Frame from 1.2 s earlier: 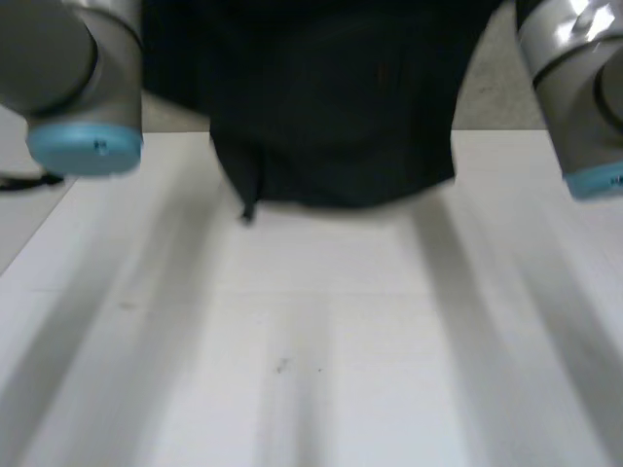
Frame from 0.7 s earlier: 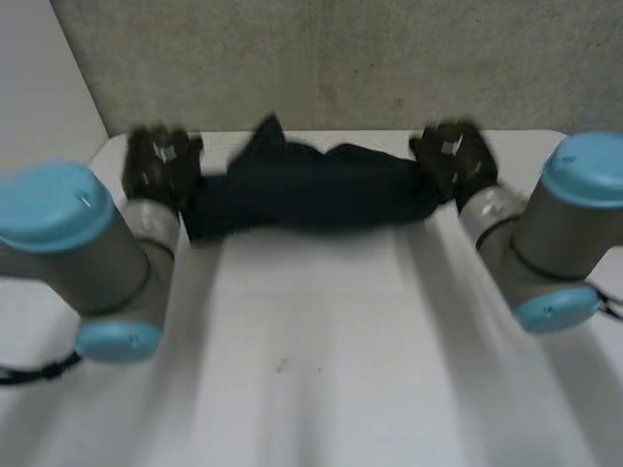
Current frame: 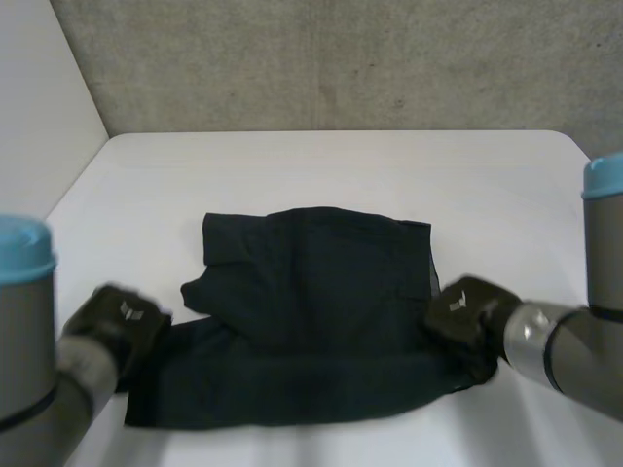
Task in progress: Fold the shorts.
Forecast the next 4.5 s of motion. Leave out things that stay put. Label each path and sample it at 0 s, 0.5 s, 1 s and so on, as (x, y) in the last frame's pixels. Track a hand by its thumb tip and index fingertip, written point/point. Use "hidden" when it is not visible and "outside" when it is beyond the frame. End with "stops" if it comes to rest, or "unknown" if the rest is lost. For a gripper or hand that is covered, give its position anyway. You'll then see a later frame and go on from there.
dark shorts: (306, 325) (311, 250) (311, 255) (332, 264) (365, 275) (399, 286) (350, 295) (340, 298) stops
left robot hand: (162, 348)/(165, 322) (222, 198)/(222, 160) (223, 254)/(223, 181) (220, 273)/(221, 184) (214, 269)/(215, 175) (208, 264)/(209, 166) (222, 214)/(221, 111) (223, 202)/(223, 95) (221, 200)/(224, 89) (220, 197)/(224, 85)
right robot hand: (436, 348)/(424, 324) (414, 207)/(403, 179) (421, 282)/(406, 239) (439, 296)/(423, 252) (465, 270)/(449, 235) (490, 244)/(476, 217) (343, 240)/(313, 204) (363, 221)/(337, 164) (425, 198)/(408, 117) (475, 179)/(465, 80)

